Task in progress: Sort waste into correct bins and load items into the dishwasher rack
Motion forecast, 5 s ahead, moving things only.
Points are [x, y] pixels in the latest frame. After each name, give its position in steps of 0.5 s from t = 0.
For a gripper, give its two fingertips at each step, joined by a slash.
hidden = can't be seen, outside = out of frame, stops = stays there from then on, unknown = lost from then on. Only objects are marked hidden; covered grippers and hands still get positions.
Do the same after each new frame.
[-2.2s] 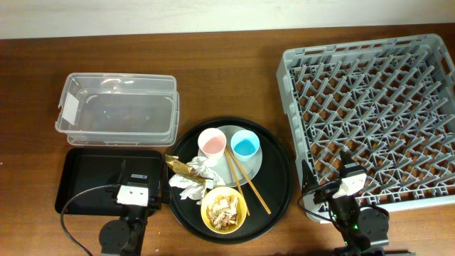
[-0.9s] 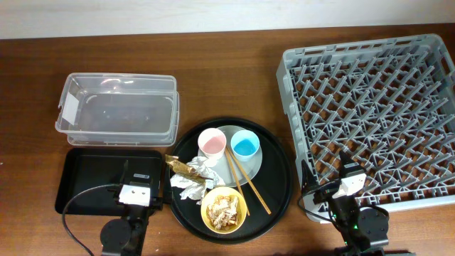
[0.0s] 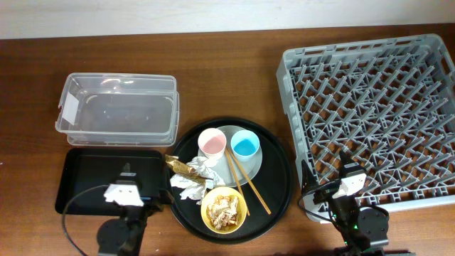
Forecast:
gold foil wrapper: [186, 170] [187, 171] [187, 171] [187, 172] [187, 172] [187, 172] [183, 169] [170, 152] [153, 128] [136, 105] [136, 105]
robot's left gripper: [129, 164]/[166, 165] [129, 139]/[169, 135] [168, 180]/[200, 173] [165, 167]/[198, 159] [167, 177]/[187, 163] [175, 179]/[188, 164] [183, 170]/[183, 170] [130, 105]/[130, 105] [116, 115]/[135, 94] [185, 182]/[220, 185] [179, 180]/[205, 178]

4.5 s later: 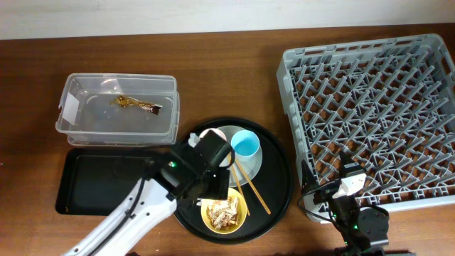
crumpled white napkin: [198, 179] [198, 179] [196, 183] [168, 141] [135, 108] [129, 109] [133, 112] stops
yellow bowl: [224, 210] [224, 210] [223, 210] [222, 210] [222, 210] [222, 210] [222, 210] [222, 210] [222, 210] [222, 209] [211, 200]
robot's left gripper: [185, 182]/[220, 185] [179, 180]/[205, 178] [194, 182]/[196, 182] [177, 142]/[177, 142] [120, 94]/[120, 94] [117, 107]/[143, 97] [194, 154]/[194, 154] [242, 218]/[246, 220] [237, 216]/[245, 221] [237, 214]/[244, 218] [237, 216]/[237, 216]

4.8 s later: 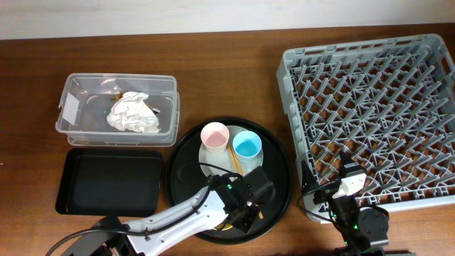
yellow bowl: [221, 207] [196, 190] [171, 173] [120, 160] [119, 156] [103, 151] [106, 154] [145, 160] [179, 185] [199, 197] [208, 201]
food scraps: hidden hidden [171, 177] [118, 163] hidden [105, 180] stops
robot's left gripper: [240, 216]/[240, 216] [234, 207]/[234, 207] [190, 174]/[190, 174] [136, 151]/[136, 151] [115, 148]/[115, 148] [92, 150]/[92, 150] [88, 153]/[88, 153] [132, 140]/[132, 140] [199, 184]/[199, 184] [205, 198]/[228, 205] [183, 128]/[204, 128]

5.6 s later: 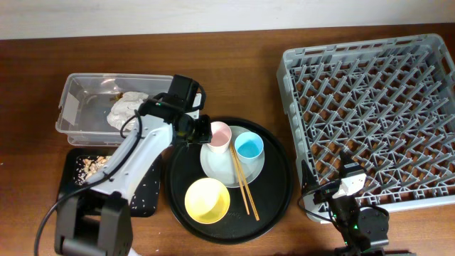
pink cup: [218, 137] [218, 112] [231, 104] [255, 111] [259, 111] [283, 103] [313, 92] [313, 90] [308, 96] stops
robot's left gripper: [197, 137]/[211, 136] [208, 136]/[208, 136] [206, 82]/[206, 82] [248, 102]/[248, 102] [247, 104]/[247, 104] [197, 82]/[215, 84] [173, 101]/[196, 101] [172, 104]/[195, 104] [172, 106]/[195, 105] [171, 106]/[195, 106] [211, 120]/[234, 125]
robot's right gripper: [304, 161]/[339, 152] [308, 157]/[343, 150] [293, 128]/[319, 110] [271, 132]/[282, 107] [261, 132]/[265, 110] [295, 117]/[314, 111] [309, 107]/[328, 105] [308, 105]/[326, 104] [306, 121]/[320, 121] [298, 141]/[300, 141] [303, 108]/[339, 110]

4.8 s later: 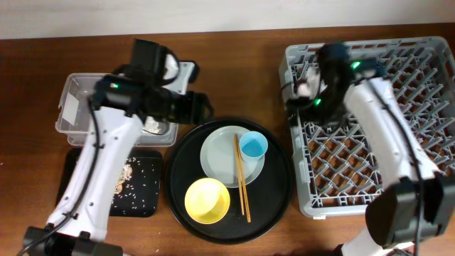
blue cup: [253, 146] [252, 148] [240, 106] [255, 86] [279, 97] [303, 109] [316, 120] [319, 132] stops
robot's left gripper: [187, 111]/[211, 113] [235, 147]/[248, 151] [223, 87]/[223, 87] [251, 84]/[251, 84] [249, 82]/[249, 82] [201, 80]/[214, 81] [186, 89]/[202, 90] [186, 91]/[202, 91] [128, 89]/[149, 84] [86, 97]/[121, 84] [86, 97]/[121, 84]
robot's right gripper: [287, 124]/[321, 125] [308, 109]/[344, 111] [281, 101]/[303, 96] [265, 109]/[260, 85] [264, 100]/[259, 81] [283, 106]/[299, 101] [318, 128]/[339, 127] [312, 131]/[338, 130] [249, 154]/[271, 150] [253, 165]/[257, 164] [244, 170]/[250, 169]

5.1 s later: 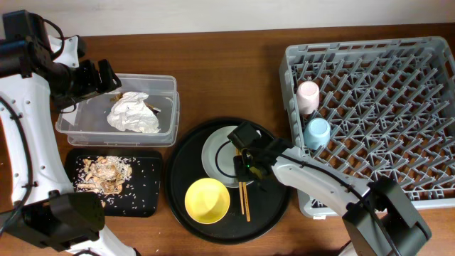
wooden chopstick: [243, 181] [246, 181] [251, 163] [320, 144] [360, 138] [355, 140] stops
wooden chopstick: [239, 174] [239, 174] [235, 174] [235, 174] [235, 174] [235, 174] [235, 174] [248, 141] [349, 99] [365, 113] [355, 137]
robot's right gripper: [244, 171]/[249, 170] [244, 174]/[249, 173] [248, 153]/[249, 153] [358, 98]/[359, 98] [333, 99]/[352, 97] [226, 157]/[239, 149] [232, 176]/[240, 171] [236, 166]/[236, 166] [362, 96]/[362, 96] [362, 103]/[374, 102] [278, 133]/[289, 133]

